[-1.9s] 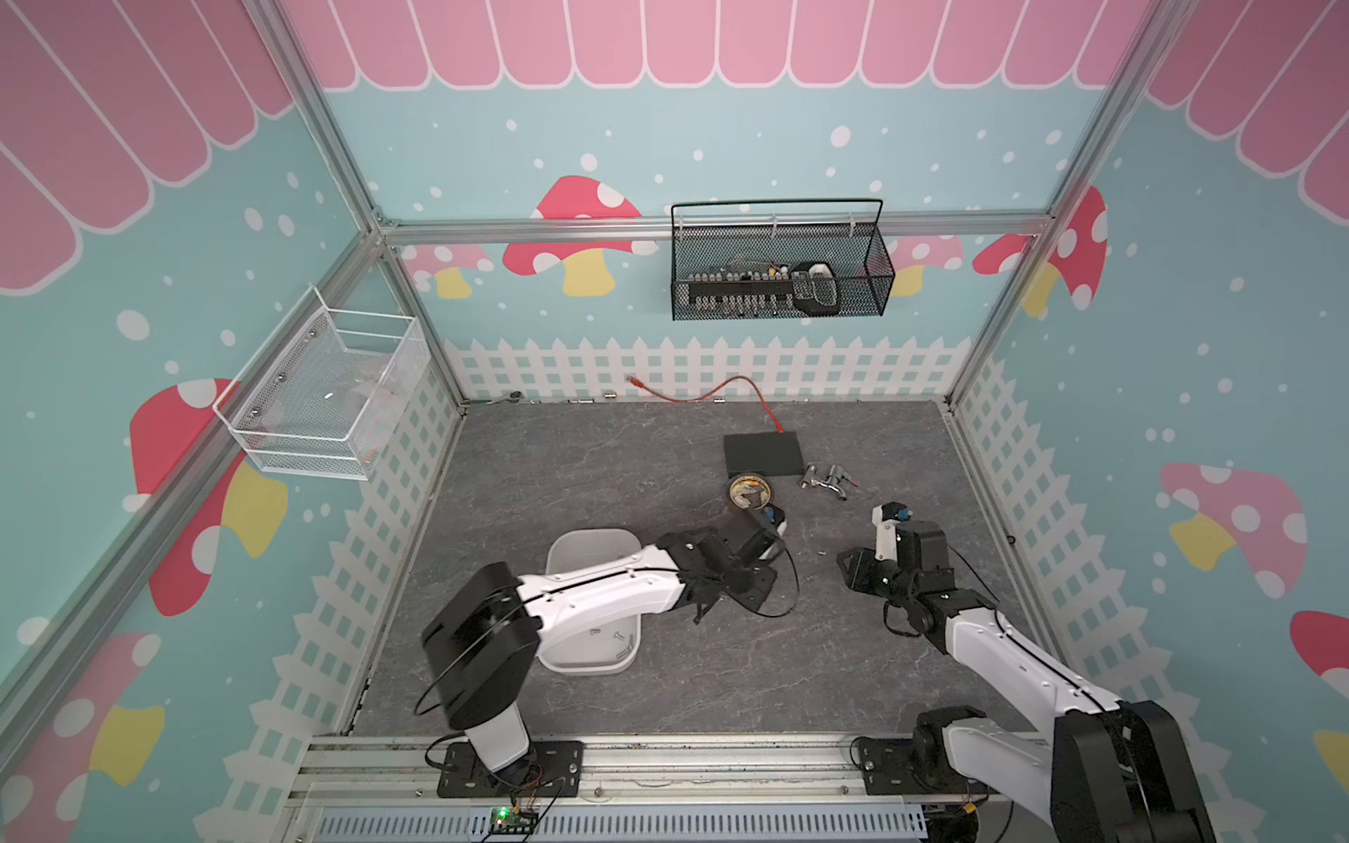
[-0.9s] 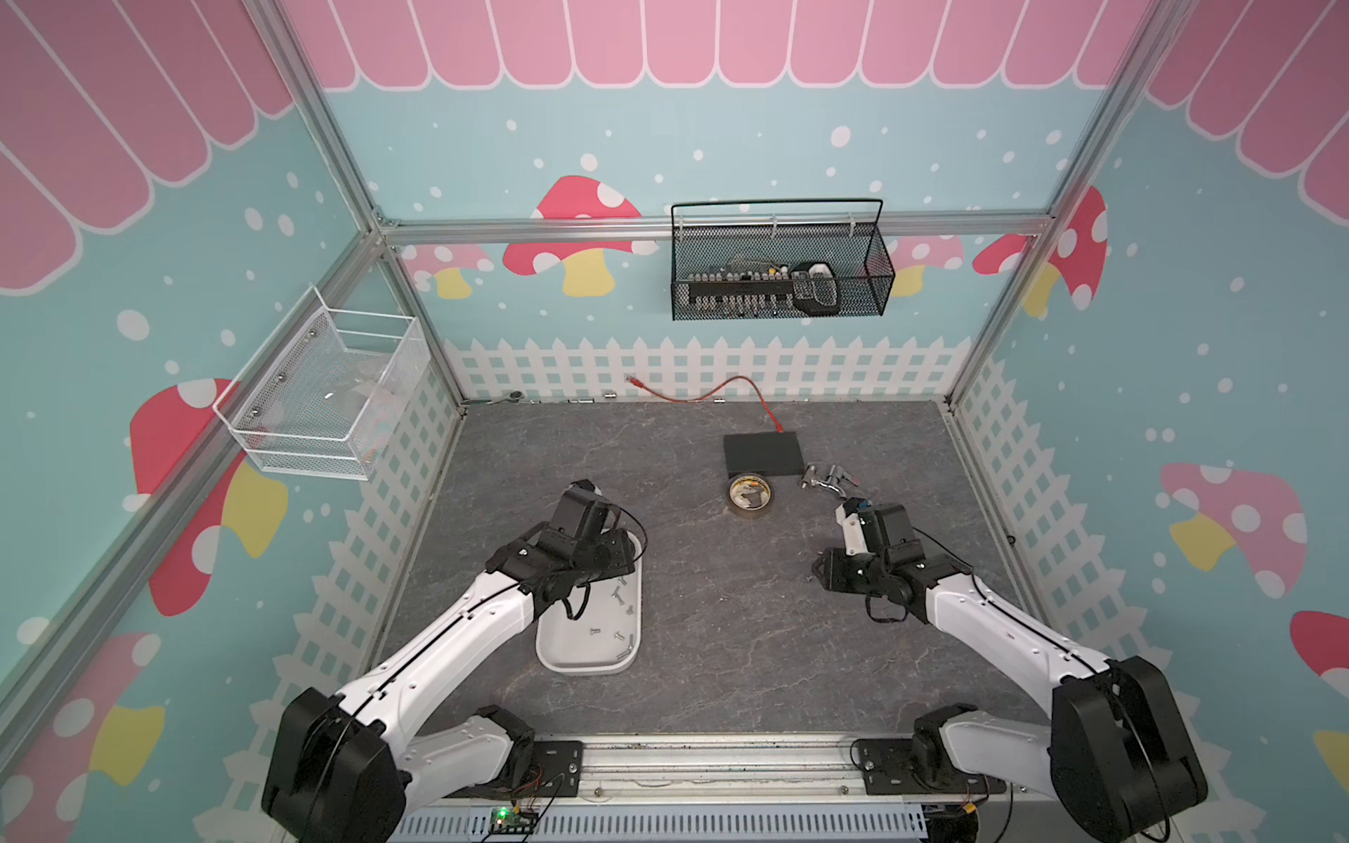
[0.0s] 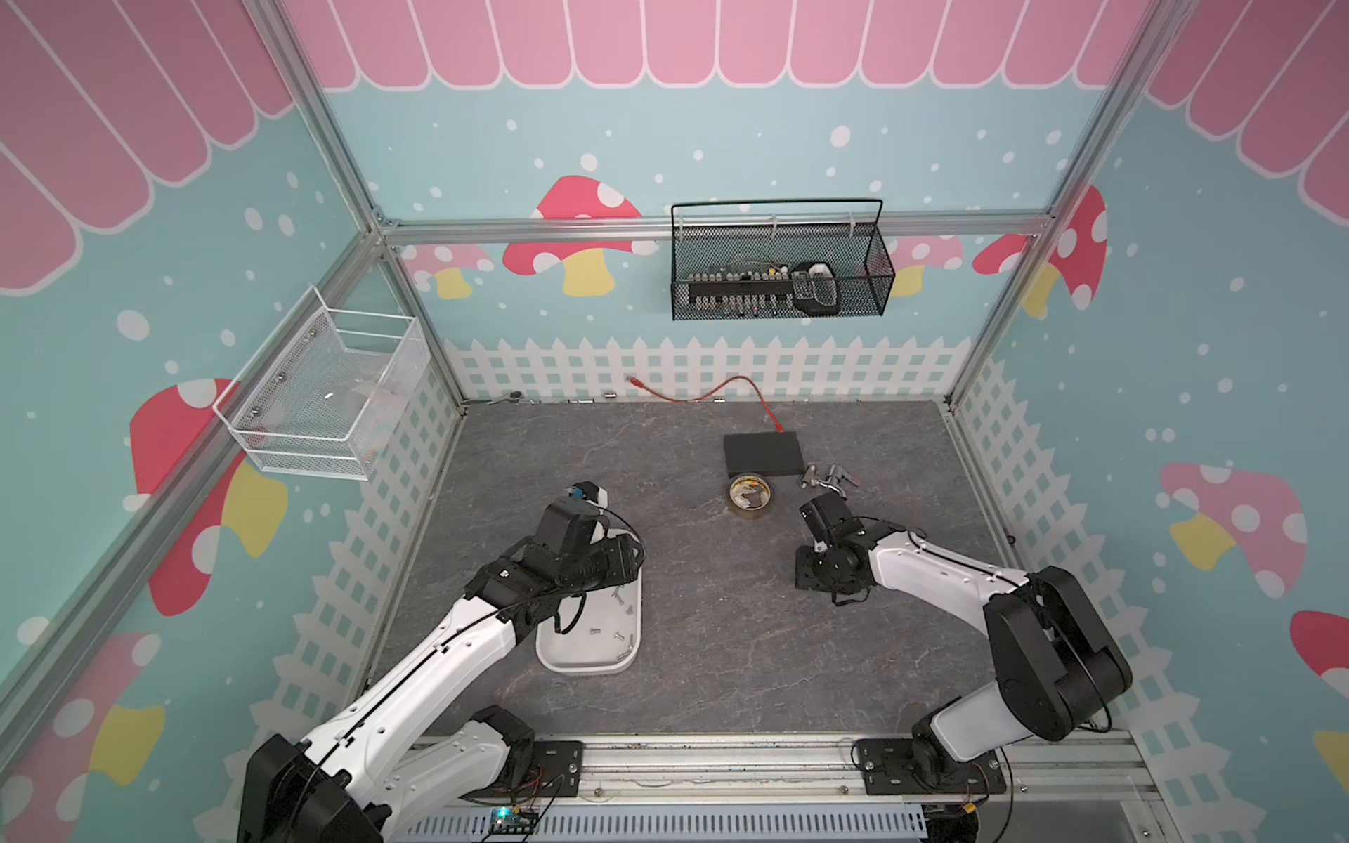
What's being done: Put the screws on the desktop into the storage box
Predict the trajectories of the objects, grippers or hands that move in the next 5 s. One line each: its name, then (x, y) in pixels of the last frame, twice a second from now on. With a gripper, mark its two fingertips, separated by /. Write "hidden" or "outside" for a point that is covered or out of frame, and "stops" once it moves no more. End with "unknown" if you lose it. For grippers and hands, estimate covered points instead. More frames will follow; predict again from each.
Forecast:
left gripper: (630, 567)/(626, 561) (630, 567)/(626, 561) (631, 568)/(627, 562) (632, 569)/(628, 563) (634, 569)/(630, 563) (634, 569)/(630, 563) (634, 569)/(630, 563) (627, 567)/(623, 561) (617, 566)/(613, 559) (624, 566)/(620, 560) (733, 567)/(736, 559)
right gripper: (801, 575)/(803, 567) (799, 573)/(801, 567) (797, 571)/(799, 566) (795, 569)/(797, 565) (793, 569)/(795, 567) (793, 572)/(795, 570) (791, 572)/(793, 569) (727, 578)/(729, 574) (647, 587)/(649, 581) (715, 549)/(717, 541) (820, 559)/(822, 551)

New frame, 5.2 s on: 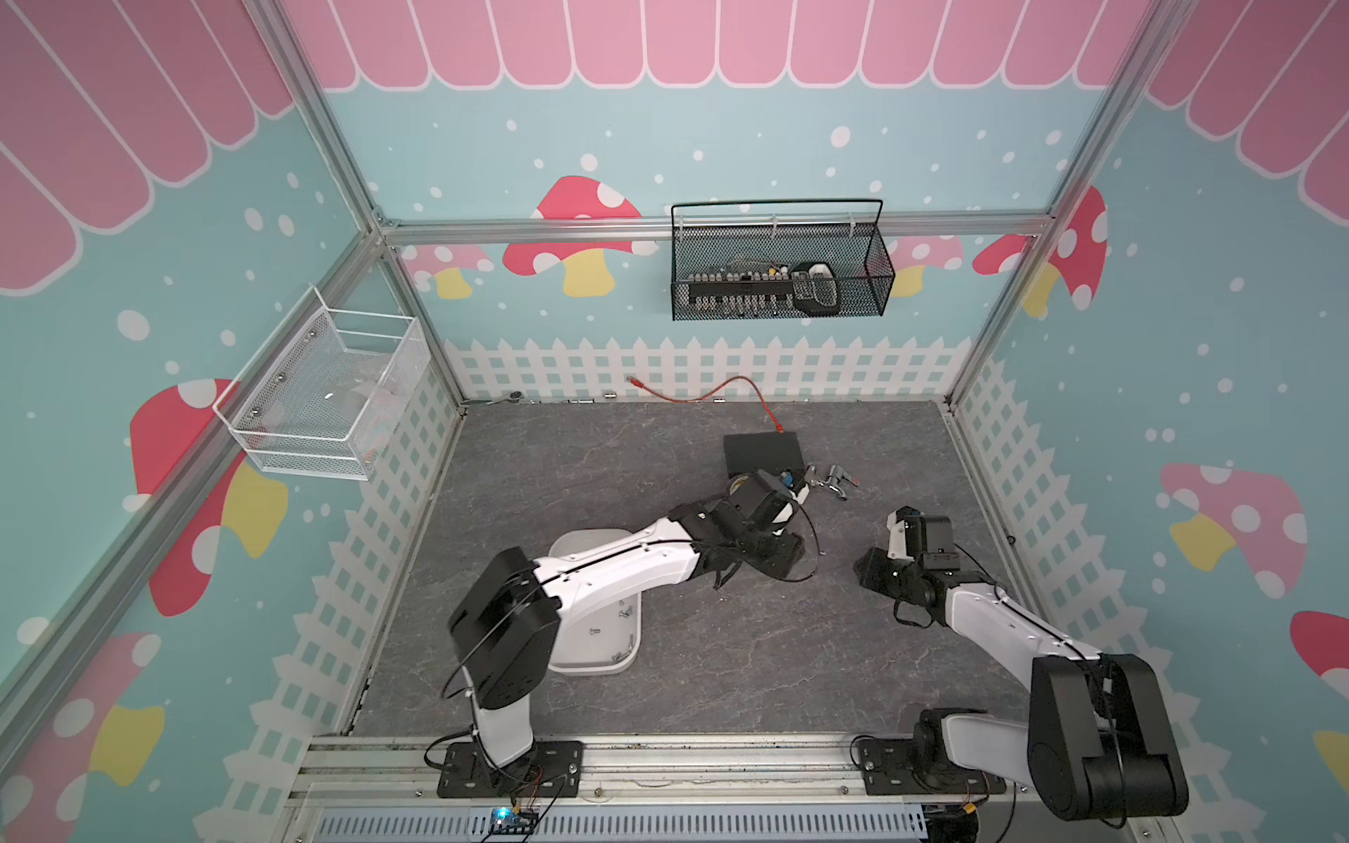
left gripper: (786, 567)/(793, 558) (818, 559)/(827, 549) (813, 561)/(822, 552) (809, 563)/(816, 556) (807, 566)/(811, 562) (802, 568)/(806, 564) (813, 558)/(817, 553) (810, 561)/(814, 557) (812, 556)/(815, 552) (811, 555)/(813, 553) (772, 561)/(773, 560)

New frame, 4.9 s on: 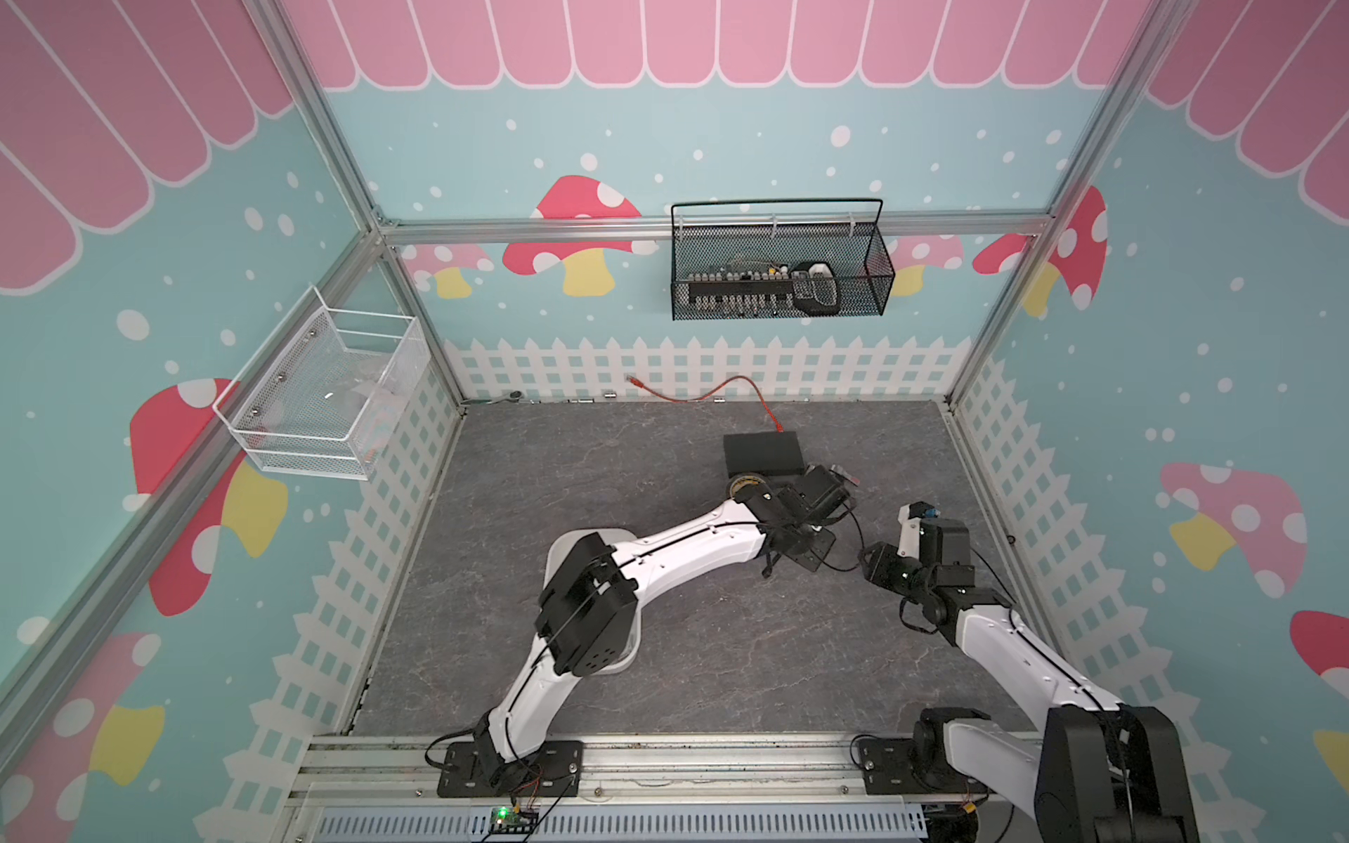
left gripper: (807, 556)/(809, 554) (630, 582)/(628, 582) (630, 580)/(622, 580) (698, 542)/(687, 541) (704, 540)/(694, 537) (703, 537)/(695, 536) (702, 531)/(698, 531) (702, 528)/(699, 528) (697, 524)/(695, 524) (624, 571)/(622, 571) (606, 578)/(592, 578)

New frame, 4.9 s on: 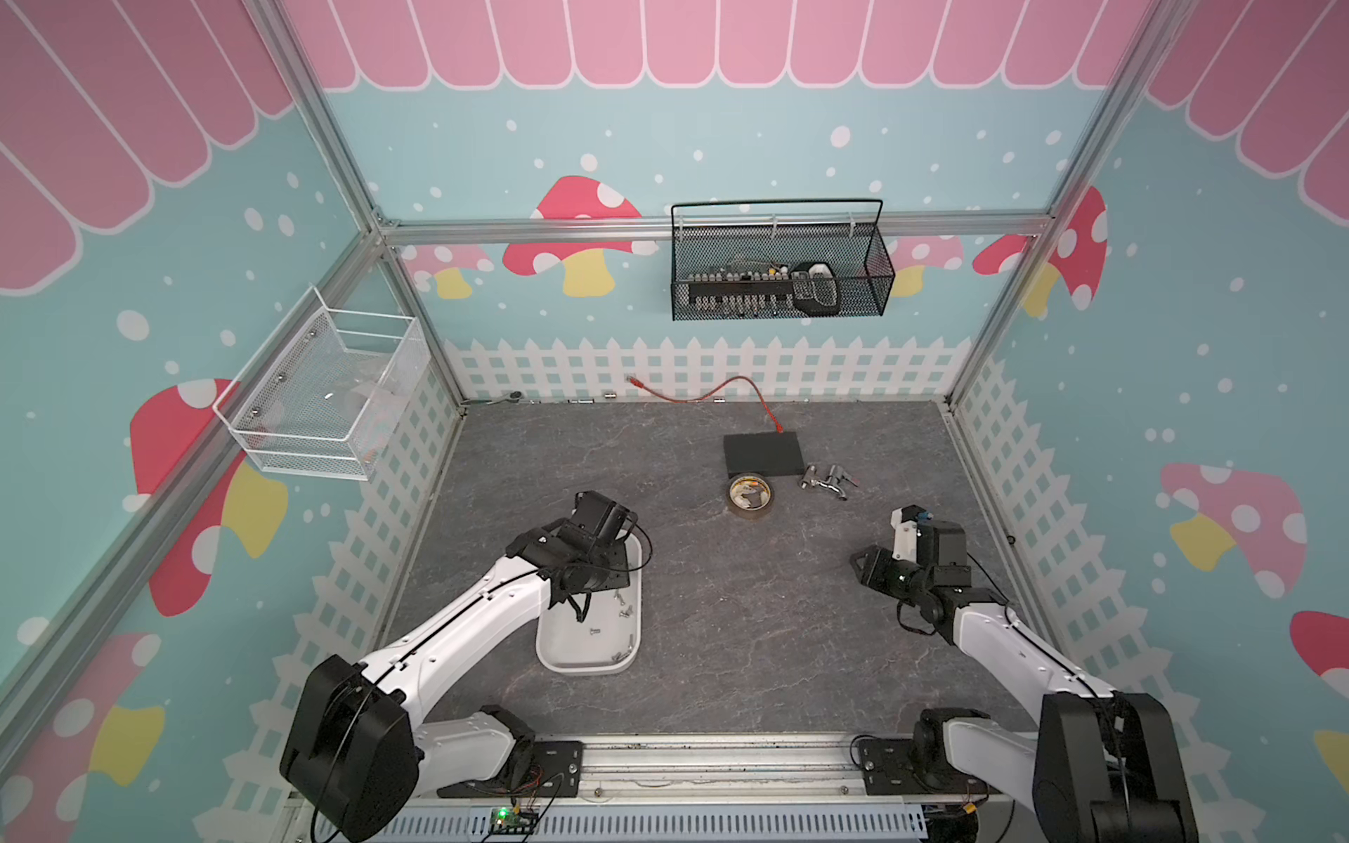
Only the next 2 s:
left gripper: (615, 582)/(605, 582) (570, 562)/(539, 564) (536, 524)/(485, 534) (568, 496)/(512, 498) (579, 491)/(522, 491)
right gripper: (854, 565)/(856, 556) (887, 545)/(912, 540) (897, 531)/(940, 528) (877, 504)/(932, 502) (869, 497)/(928, 495)

